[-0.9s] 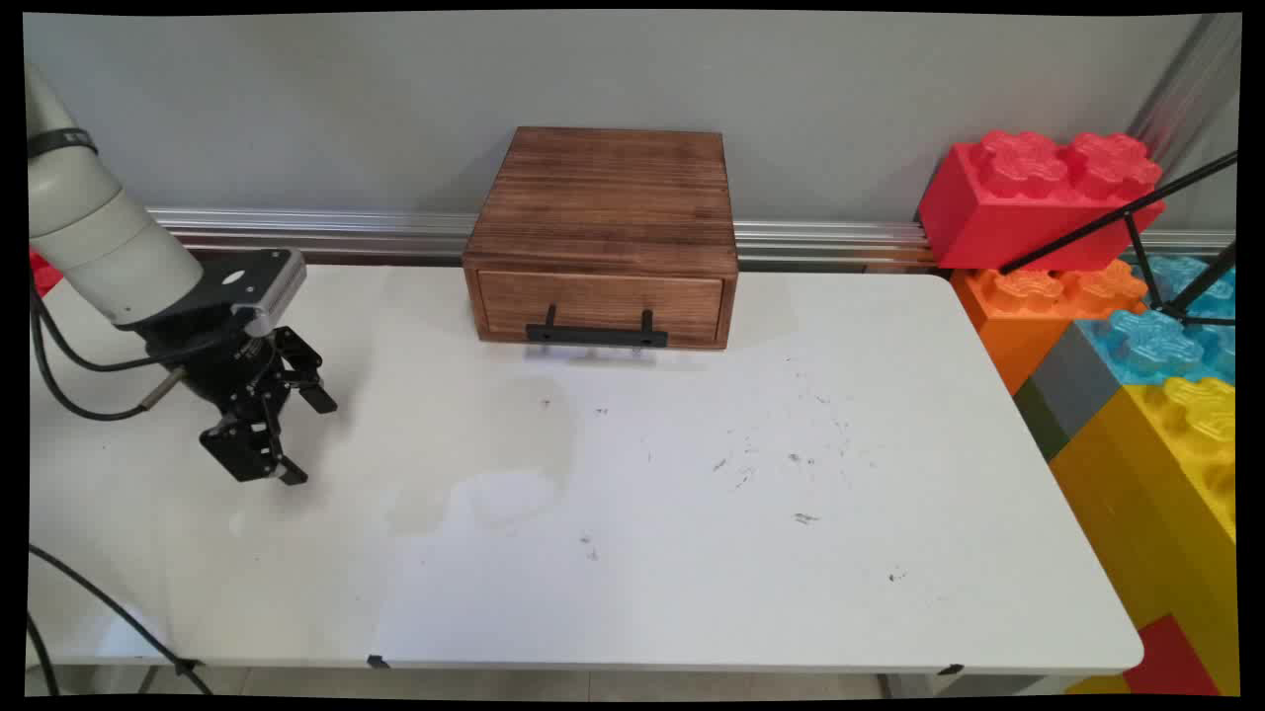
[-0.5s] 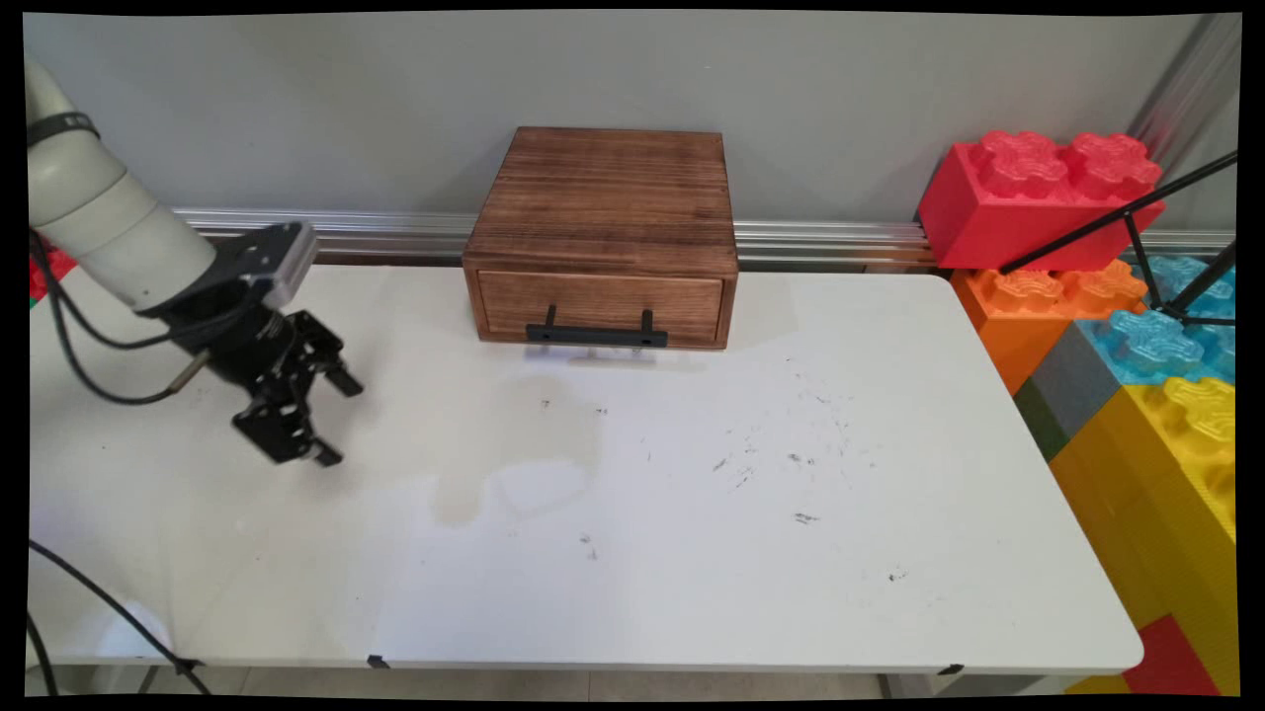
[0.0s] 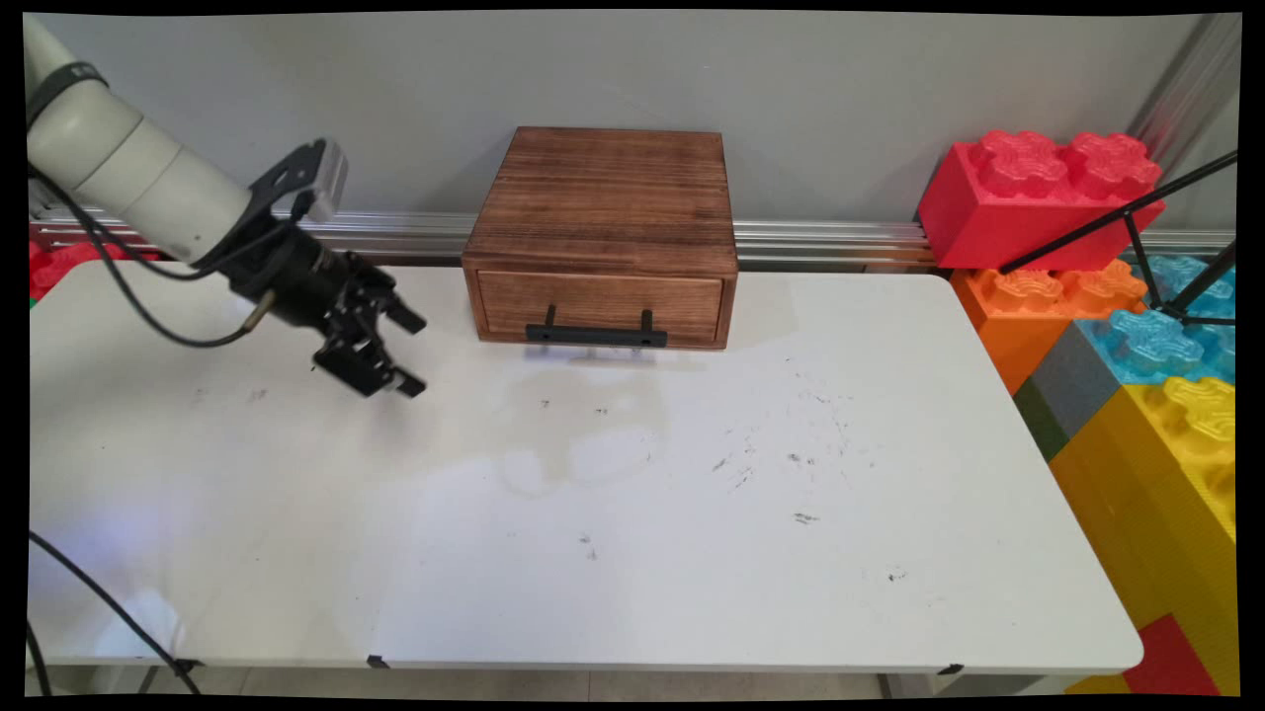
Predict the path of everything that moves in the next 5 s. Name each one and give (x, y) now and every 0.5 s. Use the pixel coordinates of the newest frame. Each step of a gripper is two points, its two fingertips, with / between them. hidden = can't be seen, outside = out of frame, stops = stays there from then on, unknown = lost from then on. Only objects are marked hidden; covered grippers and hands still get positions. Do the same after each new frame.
black robot gripper: (419, 391)/(421, 326) (454, 352)/(446, 290) (492, 339)/(482, 278) (532, 333)/(522, 274) (571, 328)/(561, 269) (576, 348)/(578, 287) (583, 361)/(589, 302) (587, 373)/(595, 314) (588, 384)/(596, 324) (589, 393)/(592, 333) (590, 402)/(589, 341)

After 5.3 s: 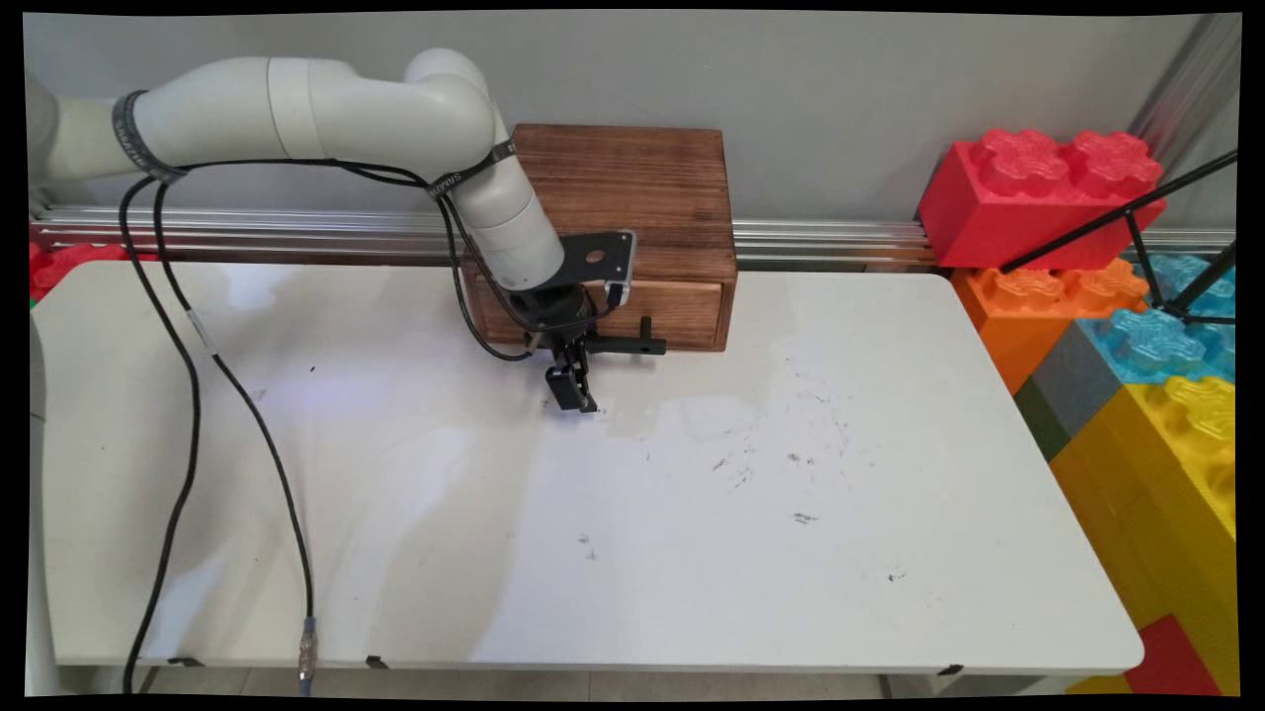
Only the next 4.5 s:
wooden drawer with black handle: (605, 261) (603, 274) (602, 289) (601, 305) (599, 324) (598, 343) (596, 361) (595, 377) (593, 393) (591, 405)
black robot gripper: (591, 409)/(587, 346) (593, 429)/(585, 364) (589, 453)/(582, 385) (585, 478)/(579, 407) (586, 509)/(580, 433) (588, 538)/(581, 458) (586, 567)/(578, 483) (579, 592)/(572, 504) (571, 619)/(566, 527) (565, 638)/(561, 543)

